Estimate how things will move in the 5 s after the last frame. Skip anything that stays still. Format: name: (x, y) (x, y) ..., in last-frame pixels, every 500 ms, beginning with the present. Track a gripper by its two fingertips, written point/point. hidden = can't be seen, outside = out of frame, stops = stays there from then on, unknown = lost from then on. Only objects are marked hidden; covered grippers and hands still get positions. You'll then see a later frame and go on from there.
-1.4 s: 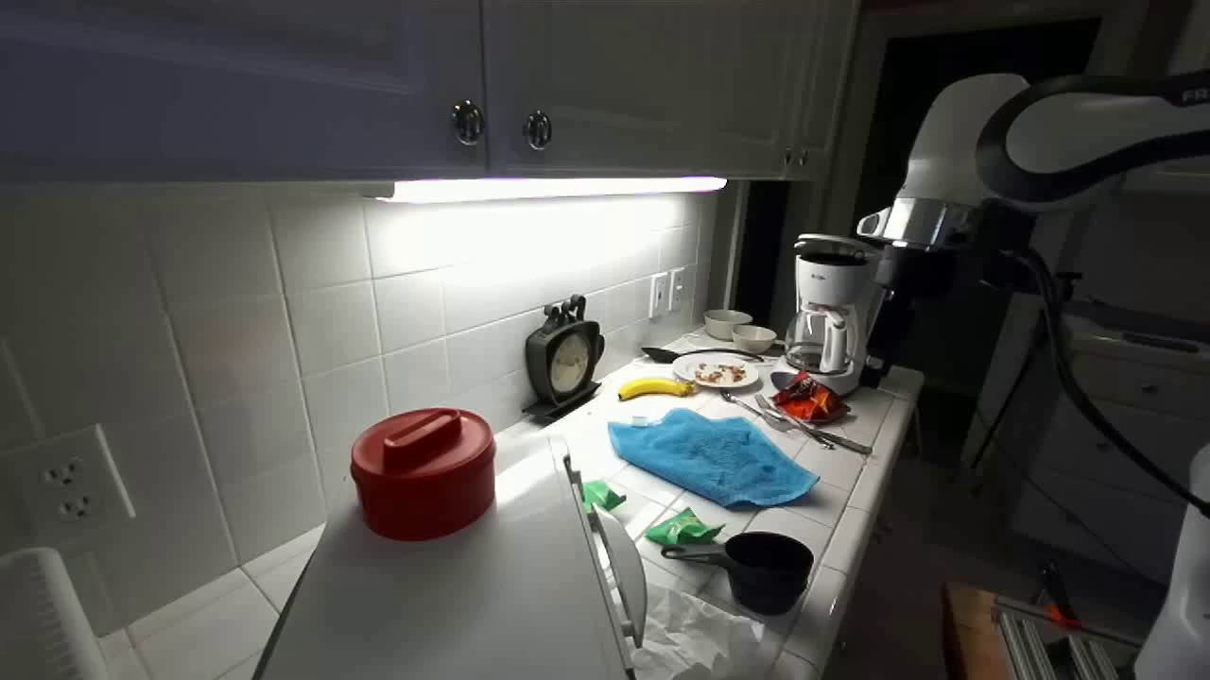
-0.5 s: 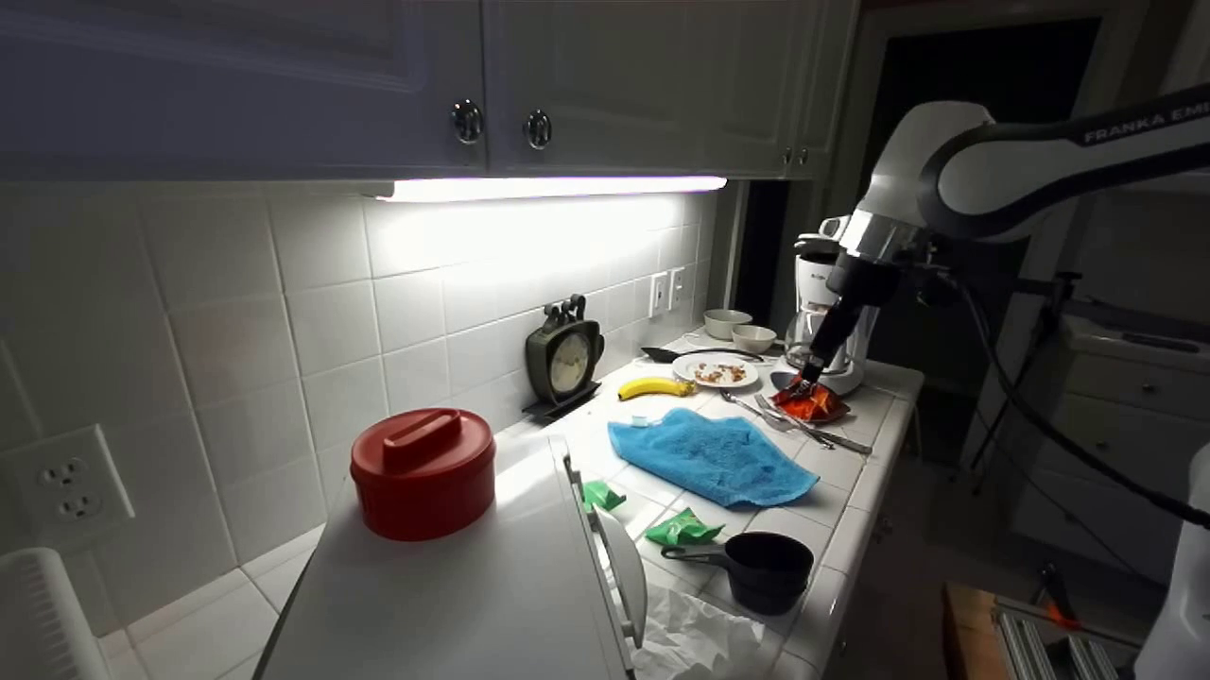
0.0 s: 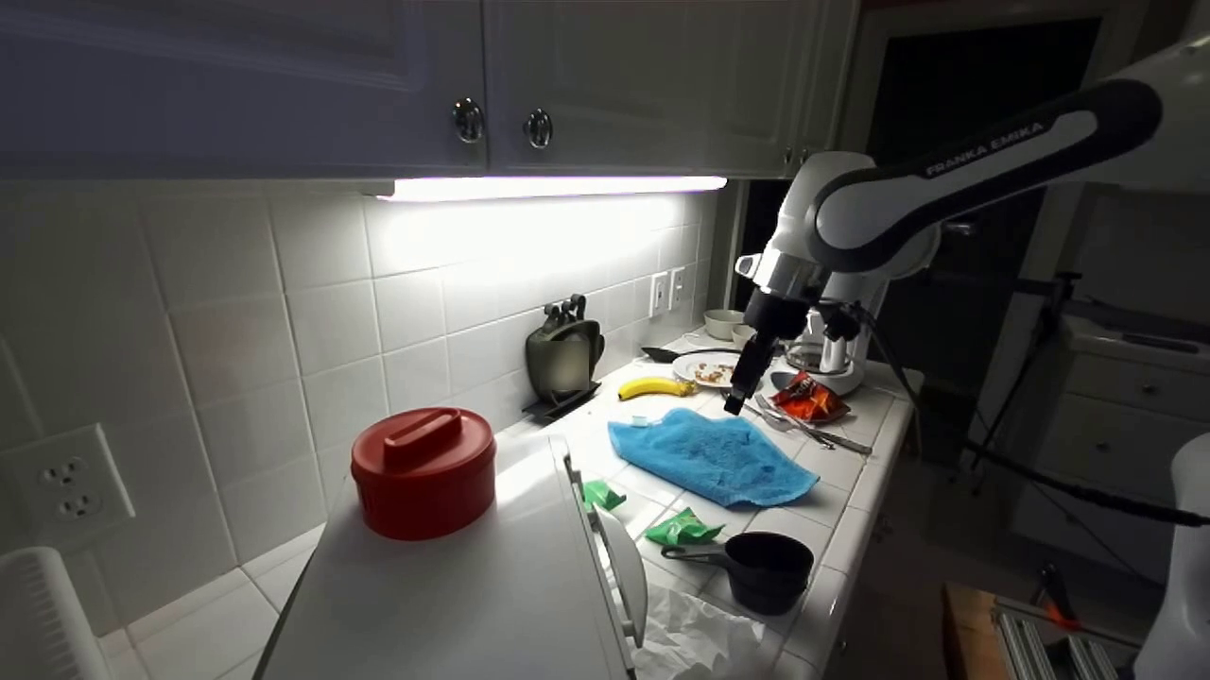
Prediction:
green snack packet: (683, 531) (683, 531) (683, 531) (683, 531) (683, 531) (686, 532) (683, 518) (675, 459) (706, 422) (720, 459) (722, 468)
gripper: (747, 395)/(734, 411) (727, 439)/(710, 455) (721, 467)/(689, 482) (716, 496)/(682, 511) (718, 513)/(681, 530) (711, 531)/(692, 540) (697, 525)/(697, 525) (687, 466)/(685, 467) (716, 422)/(715, 423) (742, 434)/(733, 439) (721, 419)/(699, 433)

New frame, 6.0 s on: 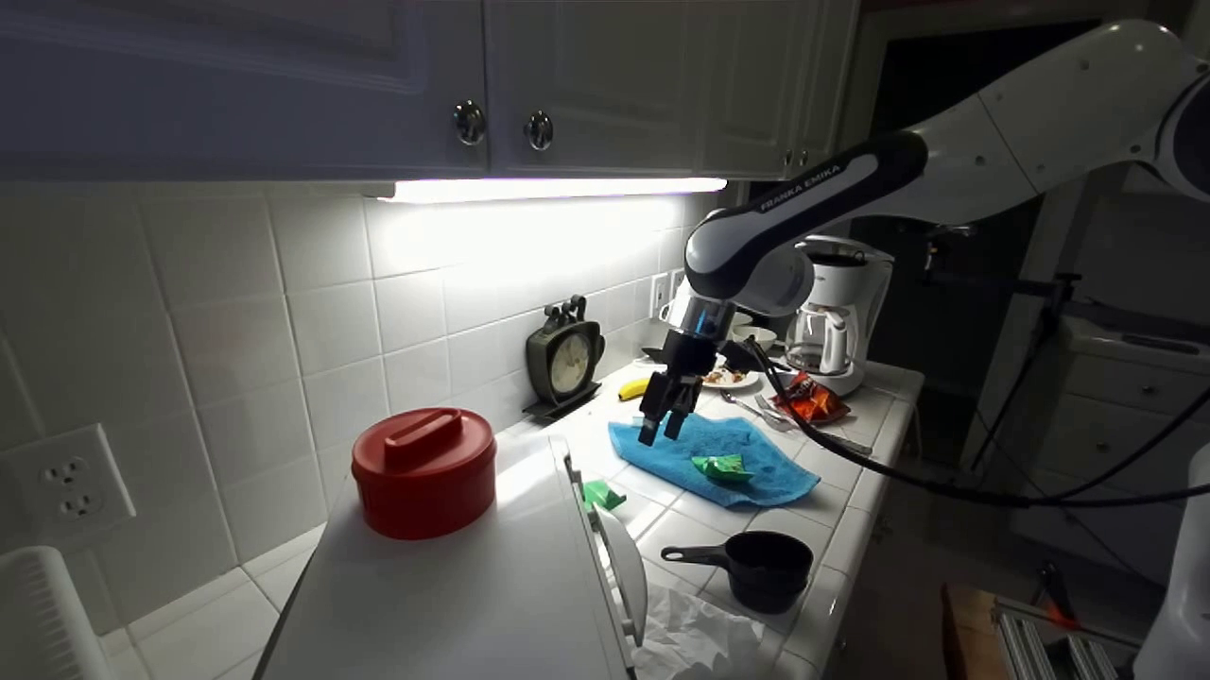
green snack packet: (599, 497) (599, 497) (599, 497) (599, 497) (596, 494) (608, 477) (650, 436) (687, 433) (701, 438) stops
gripper: (672, 438)/(649, 445) (657, 448)/(629, 455) (635, 476)/(601, 479) (616, 492)/(595, 495) (604, 489)/(601, 490) (615, 465)/(613, 465) (663, 418)/(661, 419) (705, 415)/(703, 415) (731, 405)/(718, 411) (751, 397)/(728, 412) (770, 413)/(746, 427)

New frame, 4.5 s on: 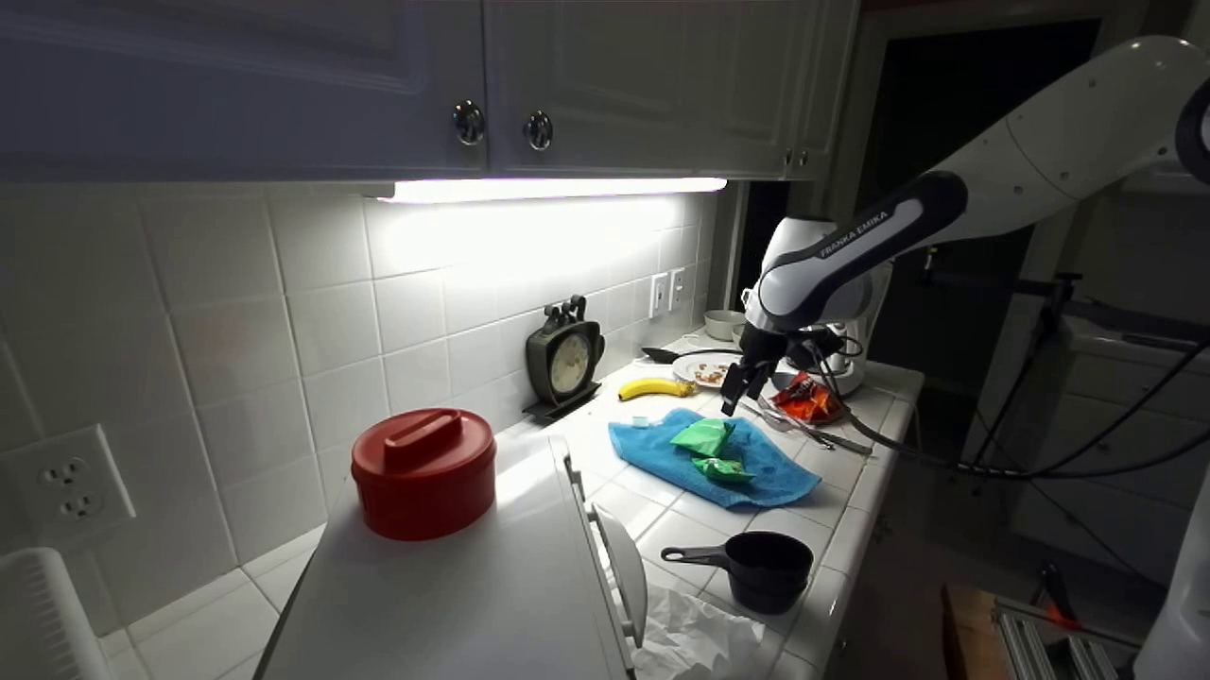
green snack packet: (722, 468) (722, 468) (722, 468) (722, 468) (722, 468) (722, 468) (722, 468) (722, 465) (718, 455) (693, 443) (659, 435)
green snack packet: (701, 438) (701, 438) (701, 438) (701, 438) (701, 438) (701, 438) (701, 438) (701, 437) (697, 435) (679, 434) (654, 429)
blue cloth: (713, 457) (713, 457) (713, 457) (713, 457) (713, 457) (711, 457) (706, 456) (698, 453) (685, 447) (671, 439) (657, 431)
gripper: (752, 397)/(729, 413) (771, 414)/(748, 428) (804, 435)/(783, 449) (817, 462)/(801, 478) (824, 477)/(816, 491) (820, 486)/(819, 489) (812, 475)/(811, 476) (783, 440)/(782, 442) (746, 415)/(745, 416) (708, 405)/(707, 406) (676, 402)/(674, 402)

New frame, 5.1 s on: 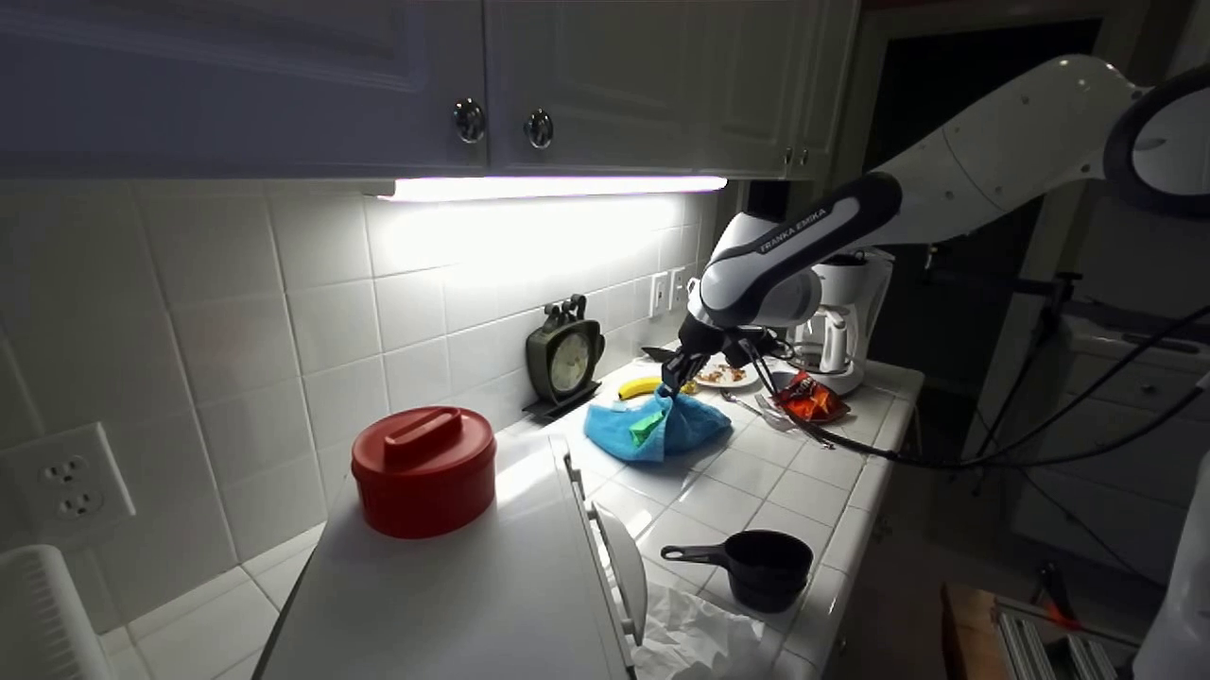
gripper: (670, 400)/(669, 401) (663, 414)/(658, 416) (665, 403)/(645, 411) (676, 378)/(644, 382) (716, 388)/(679, 385) (735, 406)/(699, 405) (731, 413)/(698, 418) (729, 415)/(697, 422) (715, 416)/(694, 421) (692, 418)/(688, 419) (691, 400)/(690, 400)

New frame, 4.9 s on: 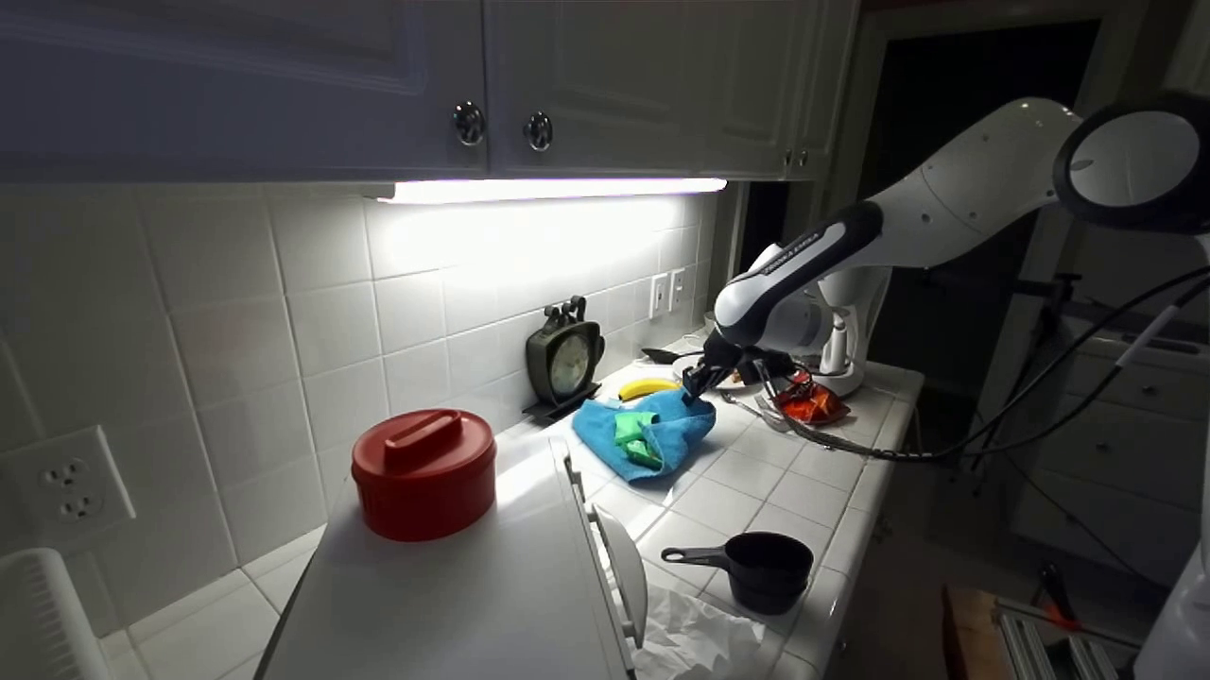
green snack packet: (641, 451) (639, 453) (660, 455) (686, 461) (688, 461) (685, 463) stops
green snack packet: (635, 429) (645, 429) (679, 434) (705, 438) (705, 438) (700, 436) (707, 433) stops
blue cloth: (643, 433) (656, 435) (690, 442) (715, 444) (715, 444) (700, 447) (689, 451) stops
gripper: (689, 402)/(687, 402) (718, 402)/(717, 403) (757, 411)/(756, 412) (782, 410)/(781, 411) (754, 403)/(753, 404) (706, 410)/(705, 411) (683, 435)/(682, 437) (682, 437)/(671, 445) (688, 390)/(661, 399) (726, 395)/(695, 406) (745, 416)/(714, 429)

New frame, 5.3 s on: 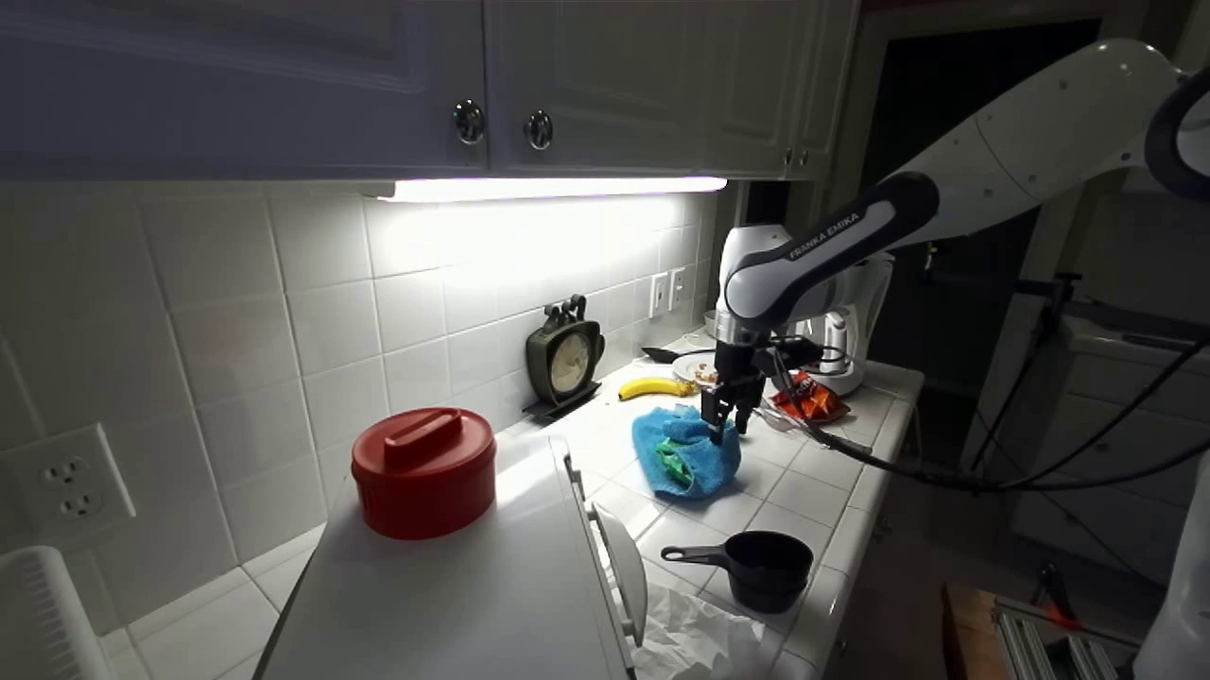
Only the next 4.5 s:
gripper: (741, 431)/(719, 442) (714, 430)/(707, 433) (688, 431)/(686, 433) (678, 457)/(672, 460) (673, 419)/(651, 428) (691, 381)/(664, 392) (710, 388)/(693, 405) (712, 394)/(700, 413) (707, 397)/(690, 412) (699, 404)/(676, 413)

